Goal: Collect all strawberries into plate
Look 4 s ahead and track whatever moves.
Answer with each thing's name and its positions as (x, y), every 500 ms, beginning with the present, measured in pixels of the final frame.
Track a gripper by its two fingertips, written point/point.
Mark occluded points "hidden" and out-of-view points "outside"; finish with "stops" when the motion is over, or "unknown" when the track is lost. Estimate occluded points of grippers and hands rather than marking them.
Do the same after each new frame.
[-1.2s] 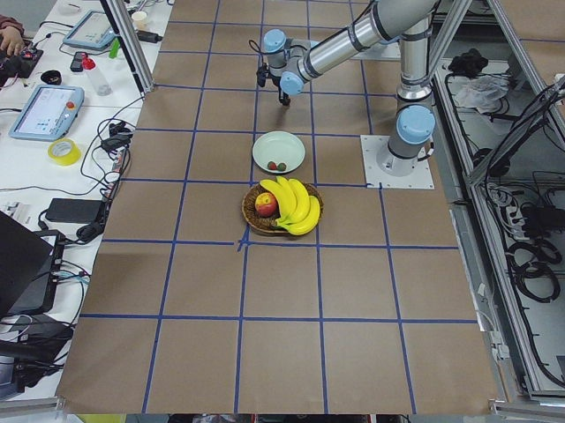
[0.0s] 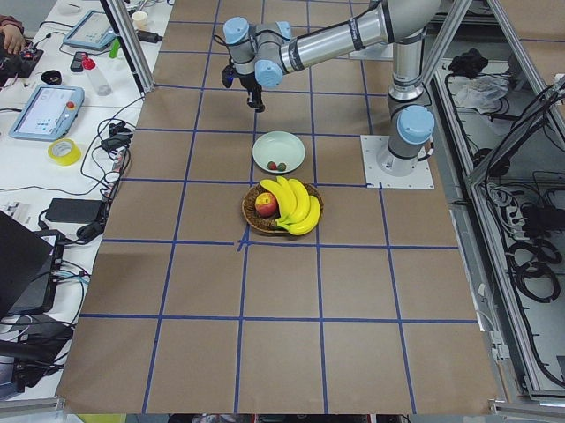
small red strawberry: (260, 109) (262, 132) (264, 144) (266, 150) stops
robot's left gripper: (260, 130)/(261, 124) (265, 146)/(266, 140) (266, 150)/(267, 138) (257, 145)/(257, 128) (250, 129)/(249, 114) (251, 114)/(247, 98) (253, 102)/(249, 85) (260, 93)/(255, 76) (266, 77)/(262, 59)

